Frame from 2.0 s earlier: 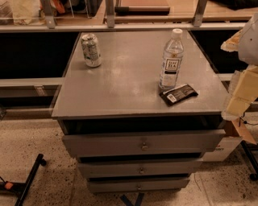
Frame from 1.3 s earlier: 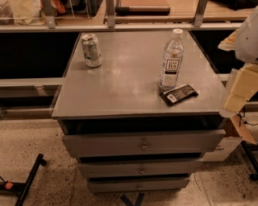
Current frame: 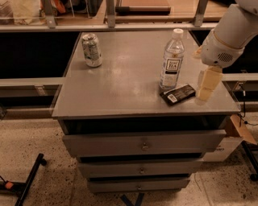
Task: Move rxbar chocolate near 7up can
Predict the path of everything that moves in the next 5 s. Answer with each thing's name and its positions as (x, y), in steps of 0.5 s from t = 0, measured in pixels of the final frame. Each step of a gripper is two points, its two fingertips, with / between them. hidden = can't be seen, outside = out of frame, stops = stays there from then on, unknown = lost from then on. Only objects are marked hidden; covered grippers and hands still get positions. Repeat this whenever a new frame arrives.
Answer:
black rxbar chocolate bar: (179, 95) (179, 95) (179, 95) (179, 95) (179, 95) (179, 95) (179, 95) (191, 93) (202, 84) (206, 63) (209, 39)
robot gripper: (199, 103)/(194, 55) (192, 103)/(186, 61) (188, 105)/(182, 66) (185, 107)/(180, 72) (182, 106)/(178, 80) (181, 102)/(178, 83) (181, 99)/(178, 87) (193, 97)/(191, 84) (204, 89)/(202, 75) (207, 70)/(208, 55) (209, 47)/(211, 30)

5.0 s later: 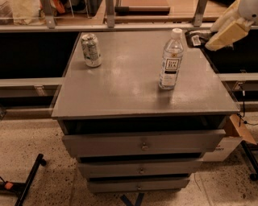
black rxbar chocolate bar: (209, 39) (203, 21) (193, 7) (164, 2) (144, 3) (130, 8) (117, 13) (110, 21) (106, 30) (109, 33) (111, 36)
robot gripper: (209, 47)/(211, 30) (202, 29)/(205, 11) (192, 14)/(195, 0) (162, 8)/(164, 0) (143, 9)/(145, 2) (130, 15)/(131, 5) (117, 20)/(117, 8) (109, 27)/(110, 15) (106, 35)/(107, 23) (108, 38)/(109, 27) (109, 41)/(110, 31)

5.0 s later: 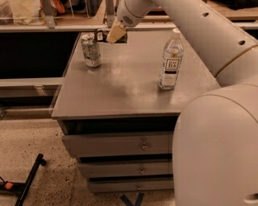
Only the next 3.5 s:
black rxbar chocolate bar: (111, 36) (113, 38) (115, 39) (116, 40) (117, 42) (117, 43) (117, 42) (118, 45)
robot gripper: (109, 41)/(110, 31) (111, 43)/(113, 32) (113, 43)/(114, 33) (114, 45)/(115, 34) (114, 47)/(115, 37) stops

